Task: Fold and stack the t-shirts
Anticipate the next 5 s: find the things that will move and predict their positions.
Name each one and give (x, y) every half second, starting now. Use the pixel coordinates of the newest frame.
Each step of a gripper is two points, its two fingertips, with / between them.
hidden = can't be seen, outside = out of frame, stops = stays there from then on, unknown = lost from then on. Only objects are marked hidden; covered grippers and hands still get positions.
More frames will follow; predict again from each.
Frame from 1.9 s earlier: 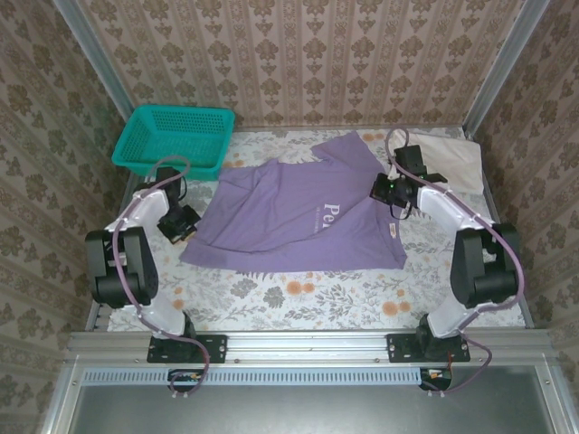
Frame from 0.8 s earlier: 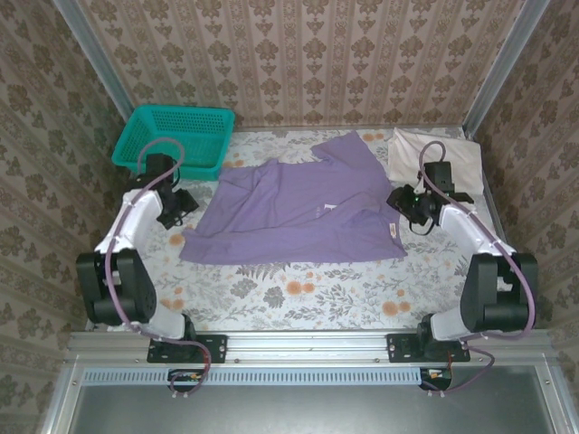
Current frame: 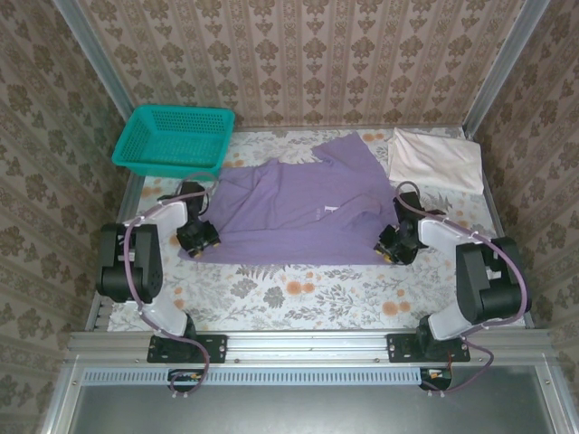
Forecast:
purple t-shirt: (299, 210) (301, 228) (302, 236) (302, 236) (303, 235) (311, 233) (314, 232) (313, 236) (311, 242) (309, 248) (309, 256)
robot's left gripper: (200, 253)/(212, 247) (200, 278)/(212, 270) (197, 246)/(208, 238) (220, 198)/(227, 195) (206, 196)/(214, 194) (203, 193)/(213, 189) (209, 192)/(222, 188) (224, 258)/(235, 255) (223, 271)/(234, 267) (222, 288)/(233, 283) (208, 259)/(227, 252)
robot's right gripper: (379, 253)/(385, 257) (392, 273)/(396, 278) (404, 262)/(408, 268) (375, 194)/(379, 197) (376, 200)/(380, 203) (389, 200)/(394, 204) (397, 204)/(409, 215) (382, 275)/(389, 282) (385, 288)/(388, 291) (384, 305)/(388, 311) (382, 249)/(392, 264)

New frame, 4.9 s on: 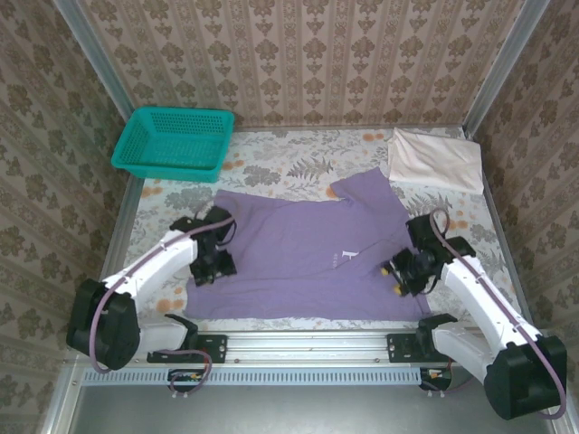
robot's left gripper: (208, 281)/(227, 275) (199, 214)/(213, 203) (210, 205)/(222, 196) (213, 202)/(221, 198) (218, 198)/(218, 198) (217, 200)/(217, 200) (218, 202)/(218, 202) (218, 201)/(218, 201) (218, 201)/(218, 201) (218, 201)/(218, 201) (214, 198)/(214, 198)
robot's right gripper: (385, 275)/(393, 287) (371, 167)/(384, 177) (368, 158)/(381, 164) (369, 157)/(382, 162) (371, 169)/(379, 172) (371, 172)/(371, 172) (371, 160)/(381, 163) (371, 164)/(380, 166) (373, 169)/(383, 171) (379, 171)/(379, 171) (374, 169)/(375, 169)

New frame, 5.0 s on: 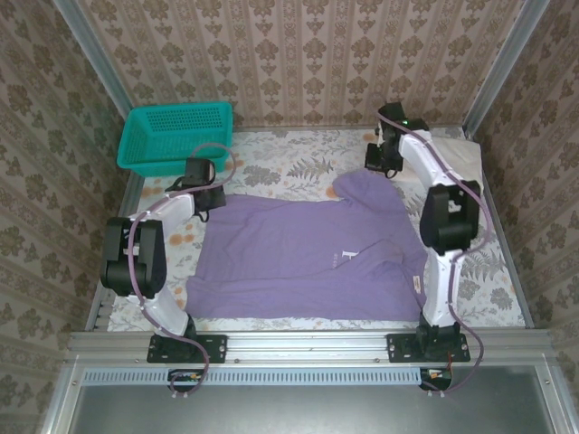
purple t-shirt: (309, 256) (308, 260) (308, 268) (308, 268) (307, 273) (306, 275) (306, 273) (309, 263) stops
robot's left gripper: (214, 198)/(214, 198) (209, 203)/(209, 203) (203, 215)/(203, 215) (206, 210)/(206, 210) (182, 253)/(196, 245) (190, 225)/(215, 213) (212, 228)/(225, 222) (203, 225)/(209, 222) (198, 224)/(209, 217) (214, 226)/(222, 222) (216, 229)/(219, 228)
robot's right gripper: (374, 169)/(375, 169) (389, 198)/(390, 199) (394, 211)/(395, 211) (405, 209)/(405, 209) (402, 248)/(409, 254) (402, 246)/(408, 253) (393, 240)/(398, 244) (393, 220)/(399, 225) (392, 205)/(402, 214) (361, 213)/(372, 220) (268, 222)/(280, 222)

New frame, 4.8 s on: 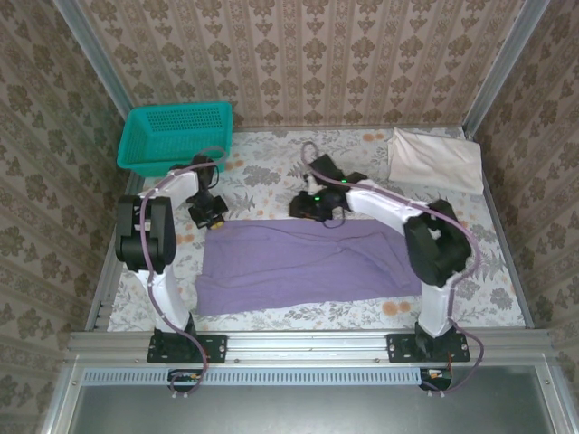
robot's left gripper: (217, 226)/(218, 226) (211, 227)/(218, 224) (204, 227)/(216, 222) (216, 224)/(231, 218) (220, 227)/(237, 222) (224, 233)/(240, 229) (224, 241)/(238, 239) (216, 252)/(226, 250) (210, 245)/(217, 242) (251, 226)/(256, 226) (249, 230)/(255, 229)
robot's right gripper: (293, 214)/(305, 216) (260, 228)/(270, 228) (258, 247)/(263, 246) (254, 259)/(263, 256) (271, 226)/(280, 227) (292, 225)/(300, 227) (293, 229)/(301, 231) (294, 230)/(301, 232) (324, 218)/(332, 221) (387, 240)/(398, 248) (379, 231)/(390, 238)

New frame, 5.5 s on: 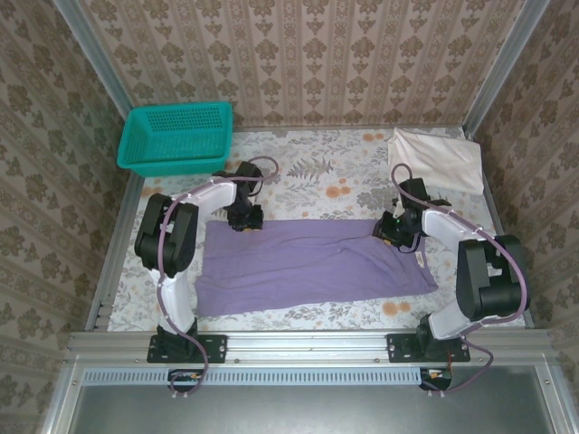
purple t-shirt: (312, 263) (312, 263) (310, 263) (310, 263) (307, 261) (305, 259) (304, 259) (291, 254) (270, 243) (271, 239) (282, 238)
robot's left gripper: (249, 230)/(255, 229) (248, 230)/(255, 229) (247, 229)/(254, 229) (246, 229)/(254, 229) (240, 215)/(249, 214) (213, 232)/(221, 230) (188, 234)/(202, 228) (188, 219)/(205, 213) (211, 235)/(229, 233) (266, 254)/(280, 258) (282, 262)/(298, 265)
robot's right gripper: (375, 236)/(381, 239) (371, 240)/(372, 240) (353, 264)/(355, 264) (343, 279)/(353, 280) (385, 231)/(391, 236) (389, 221)/(397, 229) (379, 213)/(390, 220) (339, 208)/(349, 213) (291, 168)/(301, 172) (336, 128)/(351, 133) (356, 126)/(377, 130)

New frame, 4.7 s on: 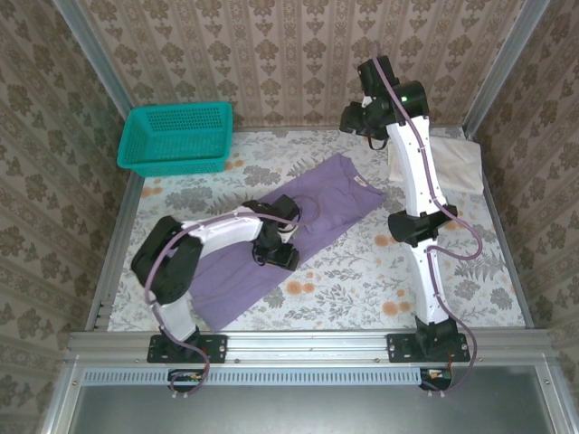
purple t-shirt: (271, 238) (290, 238) (301, 238) (301, 238) (297, 236) (289, 233) (289, 233) (293, 232) (301, 231) stops
robot's left gripper: (275, 264)/(290, 268) (292, 260)/(307, 263) (319, 252)/(337, 255) (268, 217)/(293, 217) (215, 236)/(240, 231) (206, 249)/(230, 240) (217, 265)/(235, 258) (240, 280)/(252, 274) (262, 287)/(276, 279) (244, 288)/(261, 278) (233, 301)/(247, 296)
robot's right gripper: (348, 127)/(366, 131) (374, 114)/(395, 120) (408, 190)/(428, 202) (364, 196)/(379, 206) (334, 178)/(348, 185) (297, 160)/(311, 166) (315, 103)/(340, 111) (364, 131)/(392, 137) (380, 225)/(401, 237) (333, 287)/(351, 293) (315, 313)/(330, 318)

